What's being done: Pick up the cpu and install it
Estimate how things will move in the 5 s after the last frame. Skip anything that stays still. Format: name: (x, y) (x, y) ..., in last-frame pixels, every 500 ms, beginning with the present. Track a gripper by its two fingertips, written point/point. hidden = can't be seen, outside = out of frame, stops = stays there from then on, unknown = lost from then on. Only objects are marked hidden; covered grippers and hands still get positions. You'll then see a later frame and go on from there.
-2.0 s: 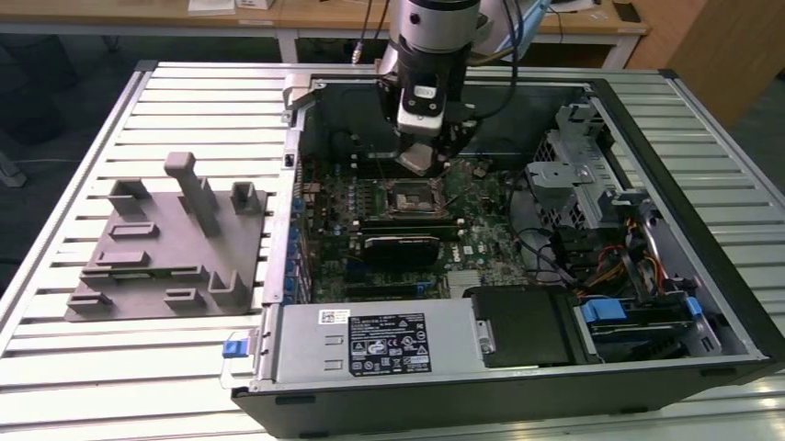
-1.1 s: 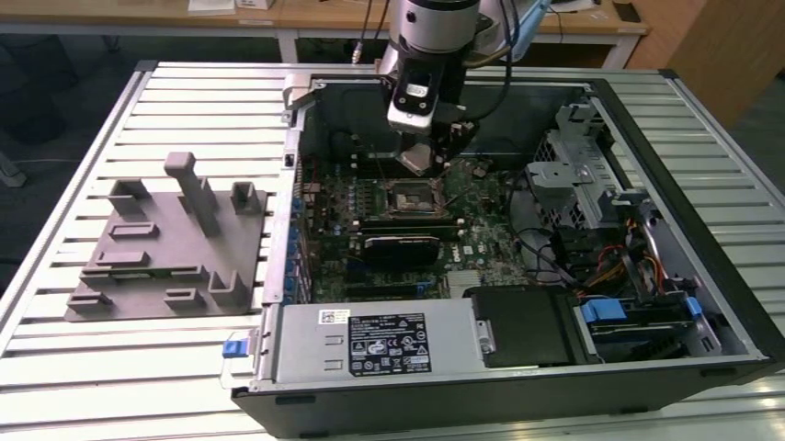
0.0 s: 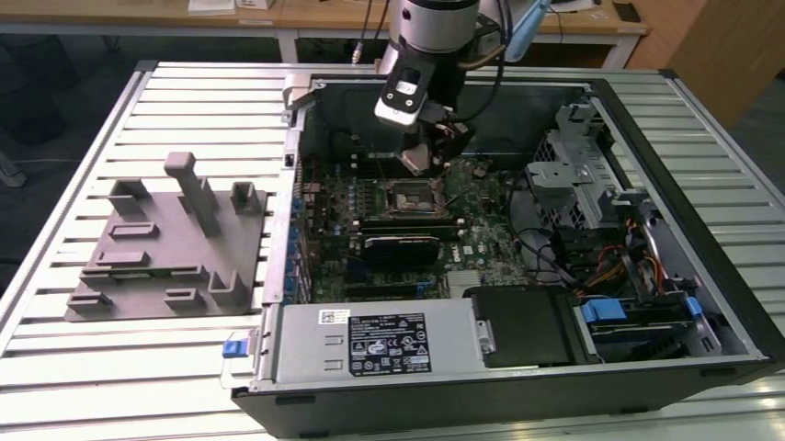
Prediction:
square silver CPU: (417, 157) (418, 158) (418, 158) (418, 158) (418, 159) (419, 160) (420, 162) (420, 165) (420, 168) stops
gripper: (432, 171)/(413, 151) (432, 171)/(414, 151) (431, 172)/(415, 151) (431, 172)/(416, 151) (430, 173)/(418, 151) (429, 175)/(419, 152) (427, 177)/(420, 154) (427, 178)/(421, 155) (426, 181)/(420, 158) (426, 185)/(420, 162) (425, 189)/(420, 166)

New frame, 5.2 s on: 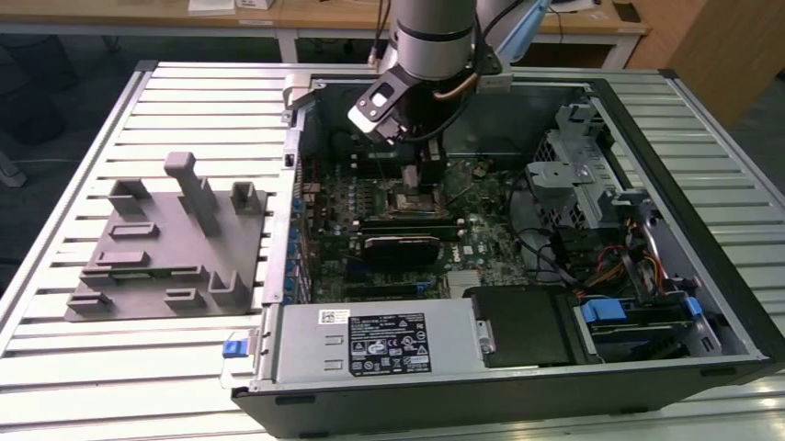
square silver CPU: (420, 175) (419, 178) (419, 182) (418, 185) (417, 187) (416, 190) stops
gripper: (424, 191)/(420, 168) (424, 195)/(420, 173) (423, 199)/(419, 176) (422, 202)/(418, 179) (421, 205)/(416, 182) (420, 207)/(416, 185) stops

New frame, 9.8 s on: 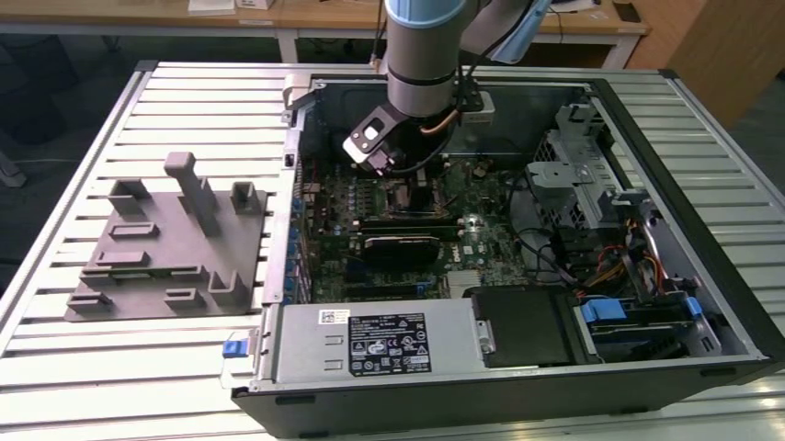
gripper: (415, 212)/(412, 186) (415, 211)/(412, 185) (416, 206)/(413, 180) (417, 199)/(414, 172) (418, 192)/(415, 165) (419, 190)/(415, 164) (419, 189)/(416, 165) (418, 186)/(416, 171) (417, 181)/(417, 176) stops

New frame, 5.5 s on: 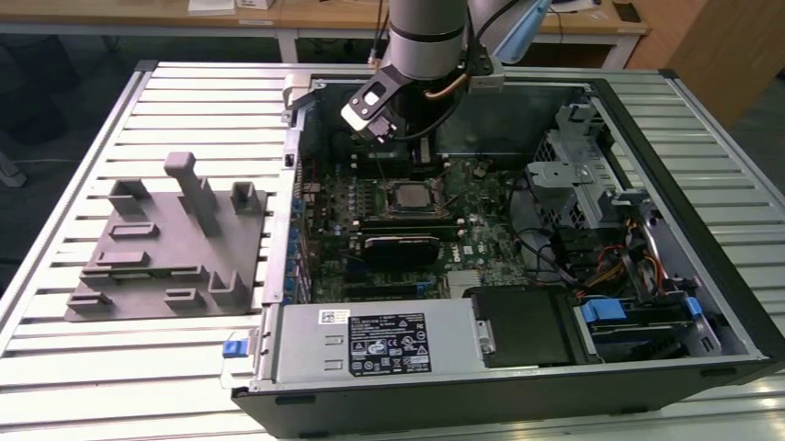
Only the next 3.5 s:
gripper: (417, 179)/(417, 178) (417, 178)/(417, 177) (418, 173)/(418, 173) (418, 169)/(418, 169) (419, 164)/(419, 164) (419, 164)/(419, 163) (421, 163)/(421, 163) (428, 163)/(428, 163)

